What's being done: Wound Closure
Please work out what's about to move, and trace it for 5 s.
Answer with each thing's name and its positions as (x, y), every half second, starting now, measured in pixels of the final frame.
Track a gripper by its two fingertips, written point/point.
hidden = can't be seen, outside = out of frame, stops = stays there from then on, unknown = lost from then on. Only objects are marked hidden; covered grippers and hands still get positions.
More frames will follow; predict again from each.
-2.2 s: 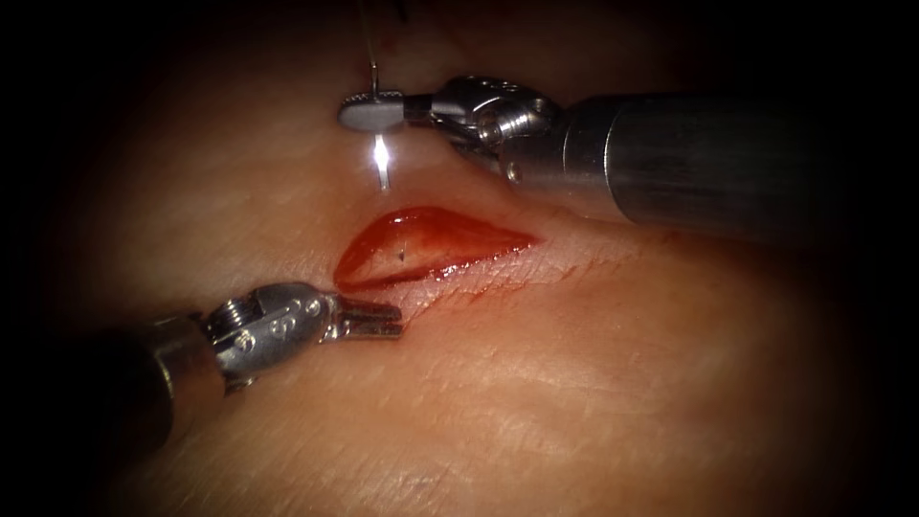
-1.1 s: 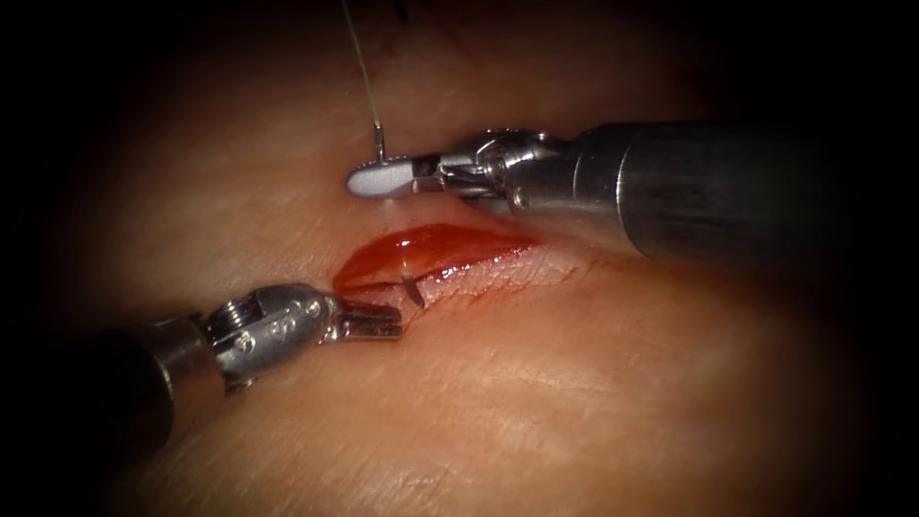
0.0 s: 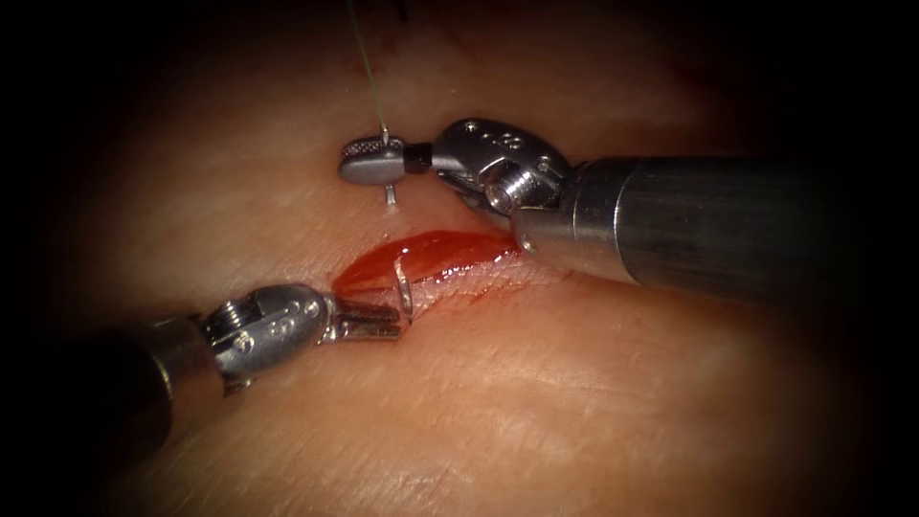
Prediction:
curved suture needle: (395, 228) (409, 238) (393, 243) (395, 241) (395, 240) (394, 233) (397, 283) (409, 307) (408, 259) (404, 194) (401, 123)
yellow-green suture thread: (366, 63) (381, 68) (366, 73) (366, 73) (367, 73) (373, 70) (388, 50) (374, 47) (380, 69) (393, 103) (397, 124)
left gripper: (398, 314)/(399, 332) (399, 316)/(399, 333) (391, 319)/(389, 332) (396, 299)/(396, 353) (415, 278)/(415, 342) (416, 270)/(417, 308) (423, 318)/(423, 344) (437, 337)/(436, 366) (433, 299)/(433, 331) (427, 246)/(430, 279) (424, 157)/(430, 191)
right gripper: (342, 151)/(339, 171) (356, 165)/(353, 182) (379, 168)/(372, 211) (399, 158)/(395, 205) (401, 160)/(398, 209) (406, 157)/(402, 203) (408, 152)/(404, 199) (410, 149)/(405, 198) (427, 141)/(424, 191) (439, 136)/(437, 185) (442, 132)/(439, 180)

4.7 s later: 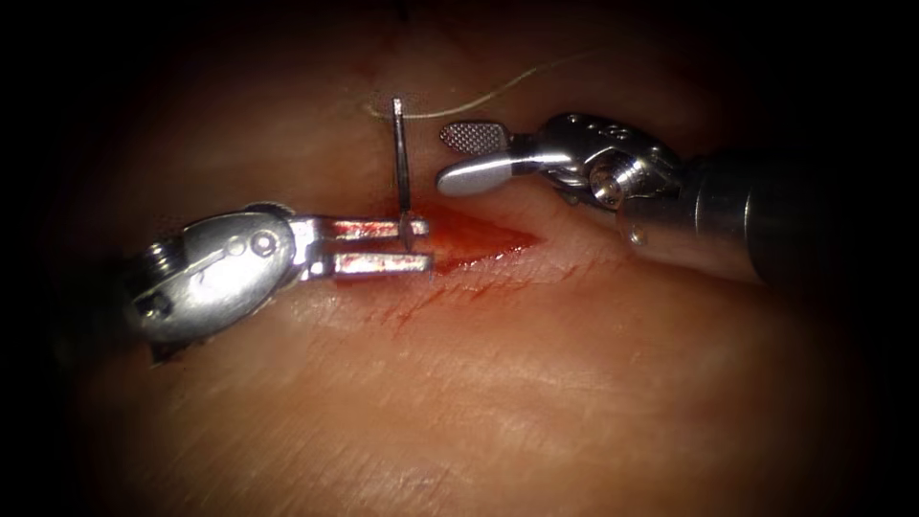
curved suture needle: (404, 174) (399, 89) (399, 39) (419, 126) (435, 146) (450, 166) (462, 183) (464, 186) (471, 204) (458, 231) (445, 231)
yellow-green suture thread: (395, 118) (398, 127) (404, 136) (419, 144) (421, 144) (422, 144) (424, 143) (427, 140) (427, 137) (424, 138) (419, 136)
left gripper: (427, 228)/(432, 261) (422, 109)/(428, 143) (422, 43)/(427, 78) (441, 188)/(439, 224) (457, 211)/(454, 245) (473, 233)/(469, 266) (485, 252)/(481, 283) (478, 254)/(470, 306) (451, 263)/(427, 377) (409, 323)/(406, 335) (406, 277)/(405, 287)
right gripper: (439, 135)/(438, 184) (444, 129)/(440, 177) (454, 122)/(449, 168) (485, 106)/(480, 148) (467, 119)/(464, 158) (448, 131)/(448, 167) (433, 142)/(433, 172) (434, 143)/(430, 156) (445, 135)/(442, 150) (432, 141)/(429, 164) (421, 141)/(418, 168)

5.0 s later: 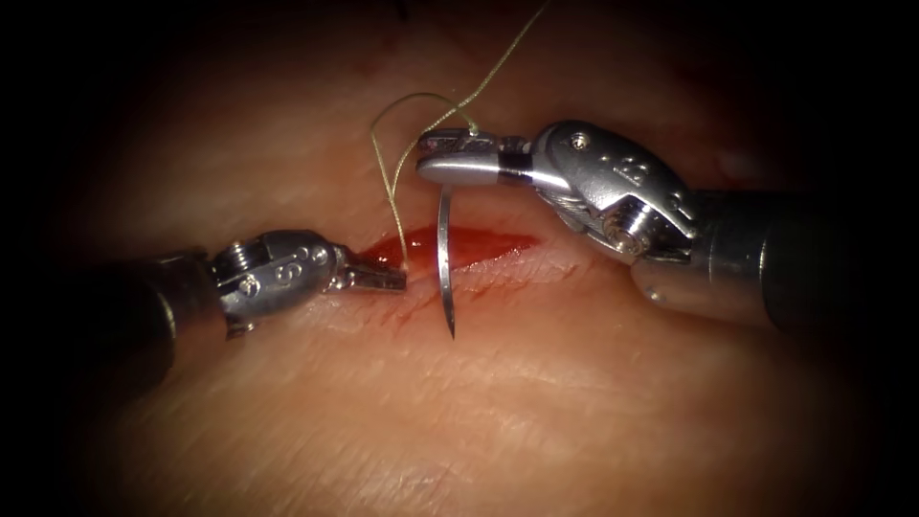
curved suture needle: (445, 231) (441, 224) (441, 219) (443, 216) (445, 217) (447, 216) (448, 211) (446, 210) (445, 210) (438, 209) (413, 211)
yellow-green suture thread: (419, 136) (418, 132) (421, 138) (423, 139) (425, 139) (425, 139) (426, 138) (426, 138) (425, 138) (419, 142) (405, 162)
left gripper: (406, 277)/(405, 287) (385, 234)/(383, 246) (390, 247)/(388, 259) (383, 273)/(380, 286) (385, 302)/(381, 315) (391, 293)/(387, 304) (394, 283)/(390, 296) (405, 300)/(399, 313) (415, 316)/(408, 329) (396, 306)/(388, 319) (392, 306)/(385, 319)
right gripper: (421, 141)/(418, 168) (419, 129)/(415, 157) (419, 126)/(415, 152) (422, 122)/(417, 150) (425, 121)/(421, 150) (427, 121)/(422, 150) (428, 116)/(423, 145) (426, 116)/(422, 144) (425, 115)/(421, 144) (418, 116)/(413, 144) (383, 118)/(379, 147)

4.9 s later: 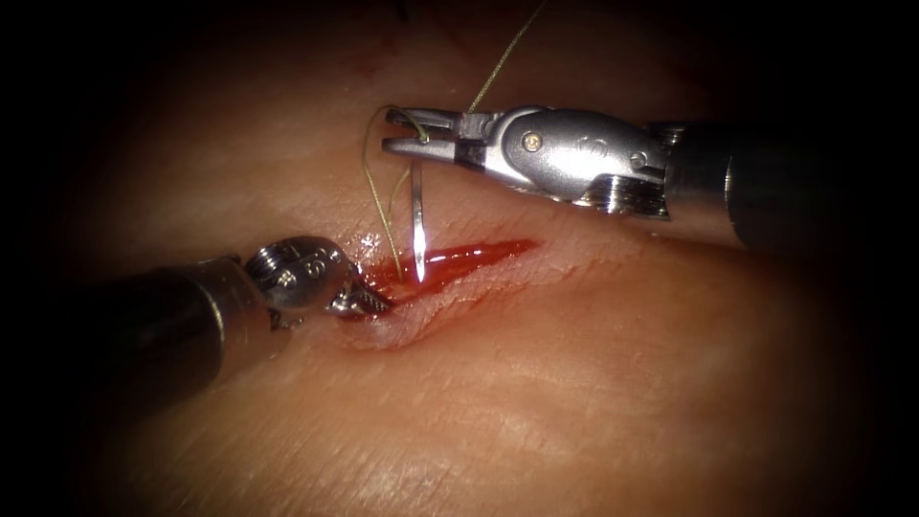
curved suture needle: (416, 208) (398, 221) (391, 237) (391, 244) (397, 241) (392, 262) (393, 283) (396, 275) (395, 267) (394, 259) (391, 250)
left gripper: (392, 306)/(385, 319) (391, 306)/(383, 319) (388, 309)/(381, 321) (384, 311)/(377, 322) (378, 312)/(372, 323) (374, 313)/(368, 324) (372, 314)/(366, 325) (367, 313)/(362, 323) (381, 333)/(377, 346) (394, 357)/(390, 372) (398, 372)/(393, 387)
right gripper: (388, 115)/(383, 144) (366, 131)/(362, 161) (362, 148)/(357, 177) (361, 156)/(357, 185) (365, 156)/(361, 185) (361, 174)/(357, 203) (359, 204)/(358, 233) (362, 197)/(359, 224) (361, 186)/(357, 212) (359, 177)/(355, 203) (357, 169)/(353, 193)

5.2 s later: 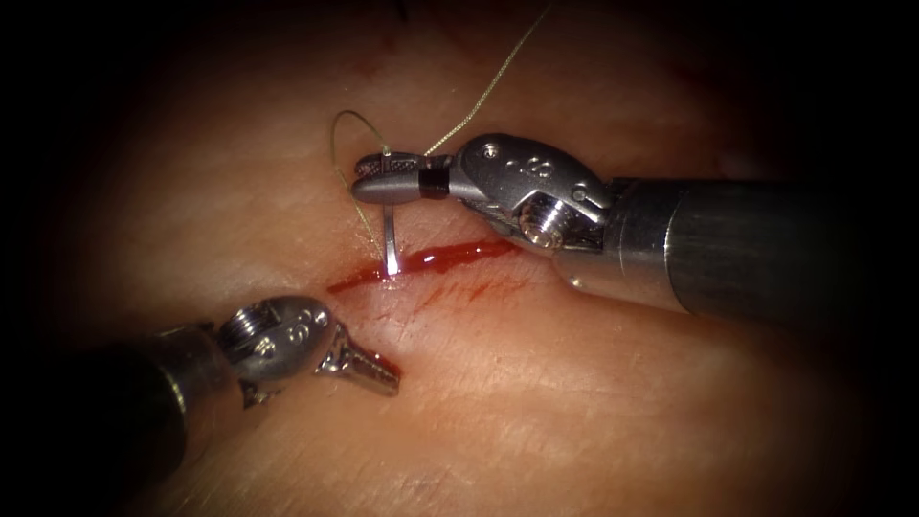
curved suture needle: (391, 247) (389, 256) (389, 256) (388, 257) (386, 258) (384, 283) (387, 290) (394, 284) stops
yellow-green suture thread: (408, 162) (406, 164) (404, 164) (402, 167) (401, 169) (402, 173) (403, 172) (404, 169) (402, 164) (385, 163) (374, 170)
left gripper: (399, 378)/(395, 393) (399, 382)/(395, 398) (396, 385)/(392, 401) (397, 388)/(393, 404) (398, 392)/(393, 406) (395, 386)/(390, 401) (395, 380)/(391, 396) (397, 375)/(394, 391) (407, 358)/(405, 408) (406, 337)/(405, 422) (411, 322)/(412, 406)
right gripper: (356, 165)/(352, 190) (355, 178)/(353, 201) (350, 181)/(350, 204) (348, 188)/(347, 209) (346, 195)/(343, 214) (343, 230)/(340, 247) (350, 226)/(344, 250) (362, 195)/(351, 232) (398, 177)/(388, 223) (429, 193)/(425, 244) (443, 211)/(442, 264)

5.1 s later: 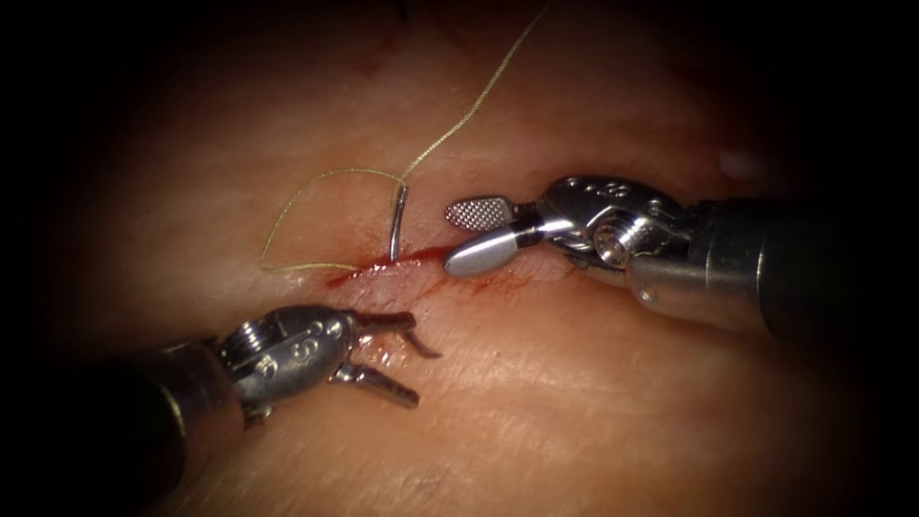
curved suture needle: (398, 280) (396, 280) (392, 286) (391, 299) (406, 334) (421, 364) (429, 379) (401, 191) (396, 88) (368, 40) (330, 60)
yellow-green suture thread: (373, 172) (372, 175) (370, 189) (369, 205) (376, 221) (388, 194) (398, 172) (404, 162) (397, 169) (392, 178) (391, 187)
left gripper: (414, 319)/(416, 401) (422, 314)/(425, 388) (436, 326)/(437, 373) (449, 338)/(449, 366) (461, 356)/(461, 384) (476, 374)/(476, 403) (484, 379)/(483, 409) (454, 208)/(455, 244) (443, 95)/(446, 131) (412, 43)/(416, 79) (376, 66)/(378, 103)
right gripper: (445, 213)/(444, 266) (447, 214)/(447, 266) (444, 217)/(445, 269) (444, 219)/(445, 271) (451, 219)/(451, 270) (457, 228)/(460, 280) (462, 236)/(465, 287) (461, 244)/(467, 296) (452, 258)/(452, 325) (439, 263)/(429, 340) (427, 258)/(408, 335)

